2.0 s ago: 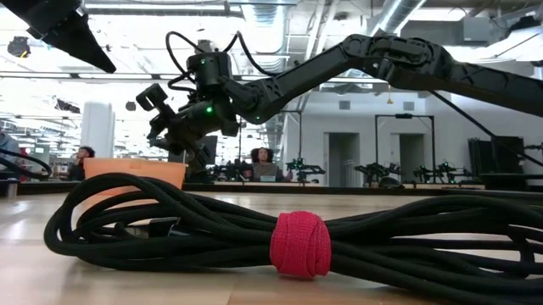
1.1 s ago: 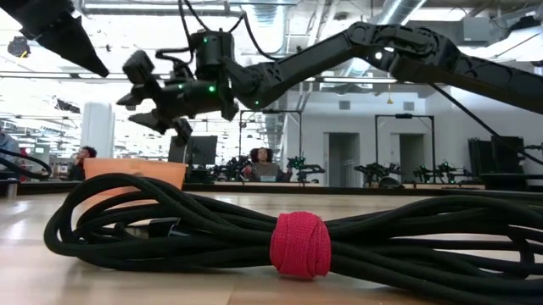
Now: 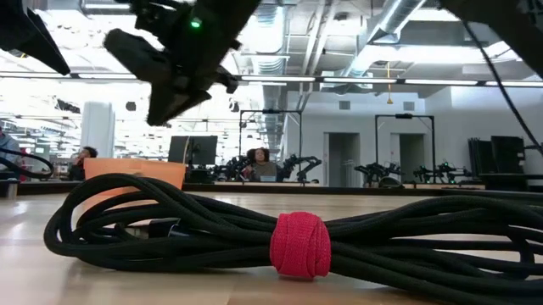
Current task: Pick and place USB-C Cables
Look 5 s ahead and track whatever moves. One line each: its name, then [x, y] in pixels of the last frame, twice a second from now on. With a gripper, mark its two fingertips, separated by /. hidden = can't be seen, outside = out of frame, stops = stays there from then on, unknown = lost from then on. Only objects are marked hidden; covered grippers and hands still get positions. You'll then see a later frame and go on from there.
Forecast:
black cable bundle with red strap: [299, 239] [299, 239] [299, 239] [299, 239] [299, 239] [299, 239] [299, 239] [299, 237] [297, 192] [296, 148] [284, 86]
robot's left gripper: [71, 70]/[66, 65] [100, 52]/[100, 47] [131, 48]/[129, 44] [142, 52]/[138, 52] [143, 42]/[131, 40] [129, 60]/[118, 60] [133, 52]/[123, 48] [140, 45]/[128, 40] [184, 34]/[172, 27] [218, 79]/[207, 78] [210, 82]/[198, 80]
robot's right gripper: [150, 124]/[158, 124] [203, 90]/[209, 95] [253, 80]/[258, 85] [311, 54]/[312, 62] [171, 14]/[179, 30] [130, 138]/[159, 161] [464, 134]/[418, 169] [420, 211]/[405, 216] [379, 232]/[379, 231] [339, 155]/[339, 155] [312, 50]/[312, 50]

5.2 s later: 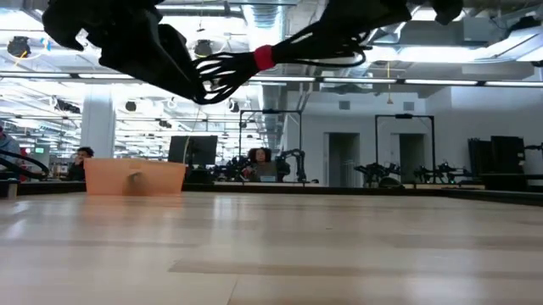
black cable bundle with red strap: [276, 58] [296, 39] [303, 34] [270, 21] [237, 9] [202, 6] [171, 4] [183, 16] [177, 72] [164, 100] [146, 131]
robot's left gripper: [203, 92]/[195, 92] [183, 36]/[179, 28] [169, 11]/[162, 3] [185, 70]/[178, 64] [192, 32]/outside [194, 29]/outside [194, 20]/outside [186, 5]/outside [193, 85]/[193, 81] [167, 95]/[169, 95] [149, 125]/[151, 126]
robot's right gripper: [310, 36]/[310, 36] [324, 40]/[324, 40] [324, 6]/[324, 6] outside outside outside outside outside [244, 27]/[256, 27] [310, 113]/[320, 107] [264, 151]/[270, 148]

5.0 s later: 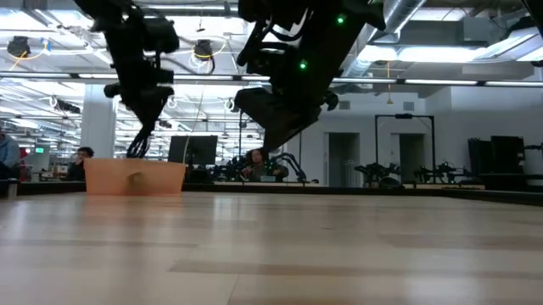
black cable bundle with red strap: [146, 131] [121, 158] hidden hidden hidden hidden hidden hidden hidden hidden hidden
robot's left gripper: [149, 125]/[151, 126] [133, 141]/[135, 142] [127, 142]/[132, 143] [130, 122]/[139, 123] [140, 80]/[142, 67] [112, 95]/[105, 82] [42, 87]/[6, 68] outside outside outside outside
robot's right gripper: [264, 151]/[270, 148] [264, 153]/[270, 150] [264, 153]/[270, 150] [261, 153]/[267, 151] [183, 104]/[191, 107] [112, 58]/[124, 68] [13, 27]/[38, 42] outside outside outside outside/[7, 123]

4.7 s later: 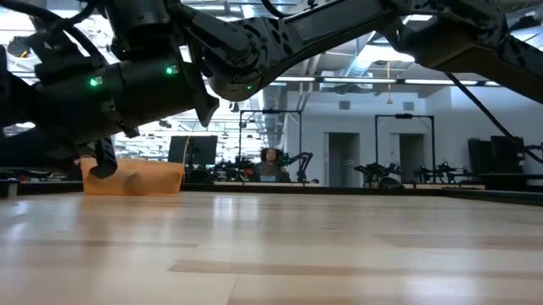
small black cable bundle with red strap: hidden hidden hidden hidden hidden hidden [132, 76] [135, 71] [138, 64] stops
robot's left gripper: outside outside outside outside [93, 67]/[93, 66] [132, 59]/[133, 59] [132, 50]/[132, 50] [147, 54]/[147, 54] [152, 43]/[153, 44] [155, 43]/[155, 43] [157, 46]/[157, 46]
robot's right gripper: outside outside/[29, 106] outside/[40, 105] [17, 111]/[60, 125] outside/[38, 127] [132, 188]/[155, 180] [166, 183]/[180, 176] [70, 141]/[86, 141] outside outside outside

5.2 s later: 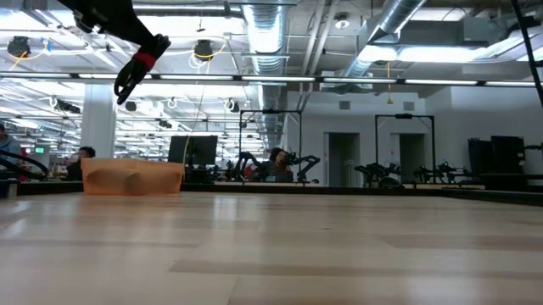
small black cable bundle with red strap: [140, 68] [147, 75] [171, 78] [199, 88] [200, 104] hidden hidden hidden hidden hidden hidden
robot's left gripper: [156, 46]/[157, 46] [156, 44]/[156, 44] [180, 65]/[180, 64] [213, 50]/[214, 50] [189, 98]/[190, 98] [156, 124]/[156, 125] [148, 141]/[150, 142] [148, 135]/[155, 138] [195, 69]/[197, 64] [185, 42]/[182, 33] [156, 43]/[149, 35]
robot's right gripper: outside outside outside outside outside outside outside [327, 13]/[326, 16] [369, 27]/[369, 27] [406, 48]/[405, 48] [408, 57]/[408, 58]

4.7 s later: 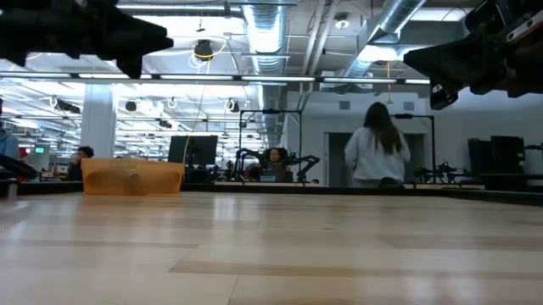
robot's left gripper: [172, 39]/[168, 30] [150, 44]/[142, 36] [143, 46]/[133, 39] [143, 47]/[134, 40] [144, 50]/[135, 43] [143, 44]/[133, 36] [143, 49]/[133, 41] [144, 56]/[135, 49] [140, 39]/[131, 31] [135, 52]/[125, 45] [142, 87]/[134, 81]
robot's right gripper: [406, 54]/[405, 54] [409, 63]/[408, 64] [400, 78]/[400, 78] [397, 68]/[396, 68] [415, 52]/[414, 53] [424, 63]/[424, 64] [431, 76]/[431, 77] [436, 70]/[435, 71] [437, 72]/[436, 74] [435, 73]/[434, 75] [434, 76]/[432, 78]

